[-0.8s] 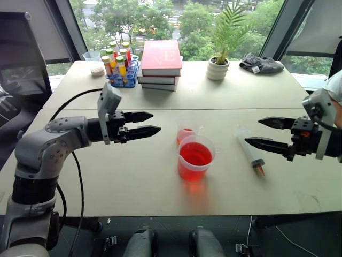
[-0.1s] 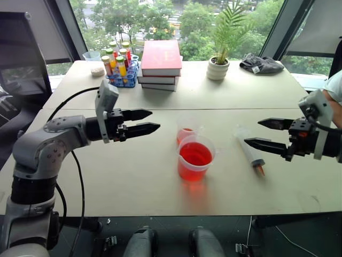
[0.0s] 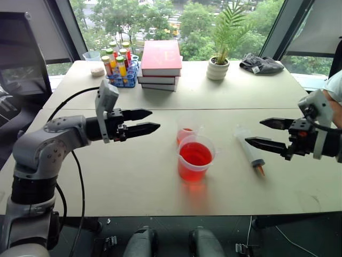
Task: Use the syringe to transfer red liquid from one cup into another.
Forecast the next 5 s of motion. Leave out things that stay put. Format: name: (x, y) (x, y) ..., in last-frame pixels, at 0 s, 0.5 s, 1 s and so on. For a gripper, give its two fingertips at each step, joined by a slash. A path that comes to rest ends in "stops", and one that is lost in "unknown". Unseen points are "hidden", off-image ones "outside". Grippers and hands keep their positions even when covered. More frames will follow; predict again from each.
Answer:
large clear syringe with orange tip: (250, 148) (250, 148) (250, 148) (243, 109) (226, 78) (200, 128) (197, 132) (198, 131) (198, 129) (197, 127) (197, 126)
left gripper: (152, 112)/(160, 125) (158, 114)/(166, 127) (163, 115)/(171, 128) (162, 109)/(170, 122) (163, 101)/(170, 115) (172, 93)/(177, 108) (193, 93)/(199, 107) (200, 94)/(204, 102) (204, 95)/(207, 98) (201, 89)/(204, 92) (197, 81)/(197, 90)
right gripper: (259, 122)/(245, 139) (250, 132)/(241, 142) (240, 142)/(238, 145) (237, 101)/(229, 105) (227, 69)/(212, 75) (202, 117)/(188, 123) (199, 121)/(184, 128) stops

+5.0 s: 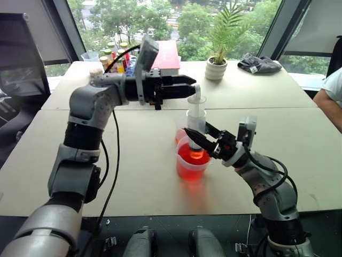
large clear syringe with orange tip: (197, 126) (195, 105) (194, 84) (192, 81) (191, 91) (192, 93) (192, 95) (196, 93) (192, 93) (228, 88) (249, 133)
left gripper: (197, 81)/(197, 90) (183, 81)/(187, 94) (169, 80)/(178, 97) (172, 75)/(181, 91) (191, 66)/(196, 75) (200, 63)/(203, 67) (199, 66)/(201, 68) (196, 73)/(198, 75) (181, 71)/(190, 82) (164, 92)/(174, 108) (164, 107)/(174, 123)
right gripper: (198, 120)/(184, 128) (197, 100)/(183, 106) (196, 80)/(182, 85) (194, 77)/(181, 83) (193, 86)/(179, 92) (194, 89)/(181, 95) (195, 88)/(181, 94) (199, 85)/(185, 90) (195, 84)/(181, 91) (228, 79)/(216, 84) (241, 124)/(236, 127)

